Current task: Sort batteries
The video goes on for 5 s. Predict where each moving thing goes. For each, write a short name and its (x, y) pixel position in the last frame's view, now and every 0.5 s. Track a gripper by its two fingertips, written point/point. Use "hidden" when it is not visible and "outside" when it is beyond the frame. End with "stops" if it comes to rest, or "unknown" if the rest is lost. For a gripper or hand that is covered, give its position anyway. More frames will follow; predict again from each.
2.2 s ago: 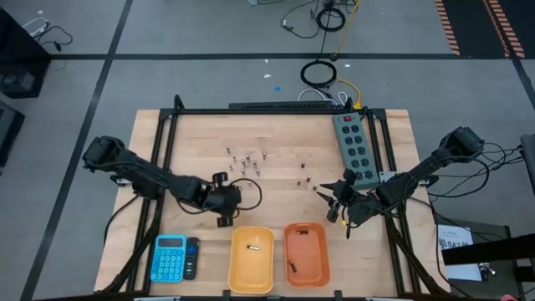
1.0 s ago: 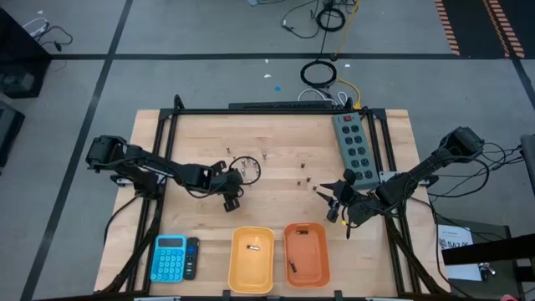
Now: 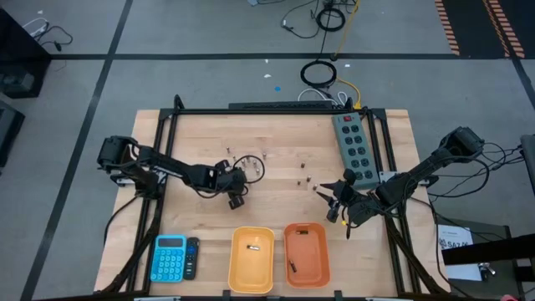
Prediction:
silver battery: (252, 247) (252, 248) (252, 248) (252, 248) (250, 259) (247, 267) (246, 271) (245, 274) stops
robot's left gripper: (240, 181)/(242, 186) (242, 188)/(242, 189) (246, 230)/(245, 231) (254, 249)/(254, 251) (259, 237)/(258, 241) (237, 194)/(237, 204) (231, 181)/(232, 190) (225, 175)/(227, 182) (226, 169)/(229, 176) (229, 165)/(232, 171) (230, 166)/(234, 172)

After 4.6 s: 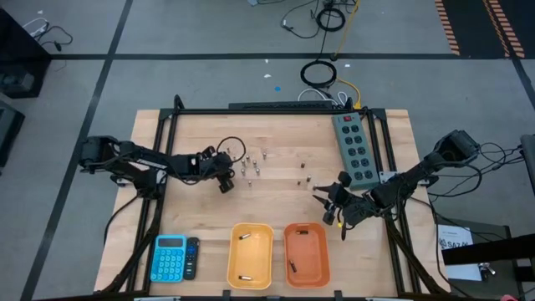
robot's left gripper: (229, 164)/(233, 171) (231, 165)/(234, 172) (231, 165)/(234, 171) (230, 164)/(234, 170) (230, 164)/(234, 170) (231, 162)/(234, 169) (233, 165)/(234, 166) (236, 173)/(236, 174) (239, 225)/(239, 226) (249, 247)/(249, 248) (253, 240)/(252, 244)

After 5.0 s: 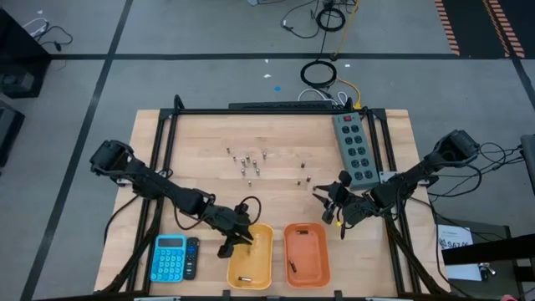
robot's left gripper: (253, 240)/(252, 244) (258, 232)/(257, 236) (244, 184)/(244, 188) (226, 163)/(227, 166) (220, 158)/(223, 165) (222, 150)/(226, 156) (227, 148)/(230, 154) (229, 144)/(231, 149) (234, 141)/(235, 142) (241, 208)/(241, 208) (249, 241)/(249, 242)

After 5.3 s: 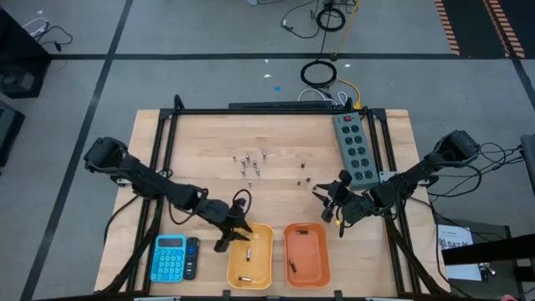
silver battery: (234, 159) (234, 159) (234, 159) (234, 159) (234, 159) (235, 158) (236, 161) (235, 176) (237, 197) hidden hidden
robot's left gripper: (252, 233)/(249, 240) (235, 187)/(235, 194) (225, 165)/(228, 170) (229, 160)/(233, 168) (232, 154)/(237, 162) (236, 156)/(238, 160) (241, 159)/(241, 159) (232, 174)/(232, 175) (241, 200)/(241, 201) (242, 227)/(242, 228) (247, 243)/(246, 245)

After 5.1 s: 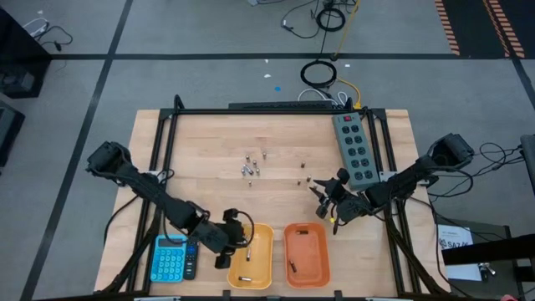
silver battery: (243, 171) (243, 171) (243, 171) (243, 171) (243, 171) (243, 171) (241, 195) (244, 234) (246, 249) (247, 248) (250, 248)
robot's left gripper: (247, 242)/(247, 246) (245, 205)/(246, 216) (236, 179)/(239, 187) (237, 169)/(241, 176) (241, 169)/(245, 176) (244, 169)/(245, 171) (246, 188)/(246, 189) (245, 244)/(245, 246) (247, 251)/(246, 253) (249, 244)/(247, 252) (247, 231)/(246, 239)

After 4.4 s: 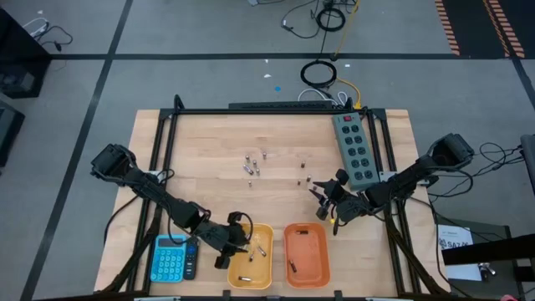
silver battery: (252, 255) (256, 257) (261, 260) stops
silver battery: (250, 183) (250, 183) (250, 183) (250, 183) (250, 183) (250, 183) (250, 183) (250, 183) (250, 183) hidden (247, 237)
robot's left gripper: (249, 244)/(247, 252) (249, 235)/(247, 243) (236, 211)/(236, 219) (229, 191)/(230, 198) (226, 175)/(227, 182) (230, 170)/(231, 176) (244, 183)/(244, 189) (249, 181)/(250, 187) (252, 181)/(252, 182) (253, 194)/(252, 195) (248, 242)/(247, 243)

